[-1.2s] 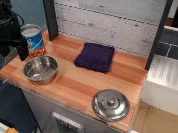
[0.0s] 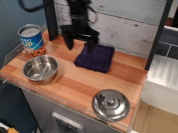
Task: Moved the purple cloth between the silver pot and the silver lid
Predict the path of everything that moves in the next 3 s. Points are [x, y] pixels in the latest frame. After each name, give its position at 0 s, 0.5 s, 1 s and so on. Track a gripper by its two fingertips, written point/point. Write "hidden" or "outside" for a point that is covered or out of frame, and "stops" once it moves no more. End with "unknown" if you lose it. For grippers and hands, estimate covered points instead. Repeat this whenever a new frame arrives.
purple cloth: [95, 58] [96, 57] [95, 58] [85, 71] [76, 80] [69, 87] [68, 89]
black robot gripper: [70, 50]/[90, 54] [85, 52]/[103, 55] [90, 54]/[106, 58] [81, 65]/[97, 71] [72, 73]/[88, 81] [65, 80]/[82, 88] [65, 82]/[84, 92]

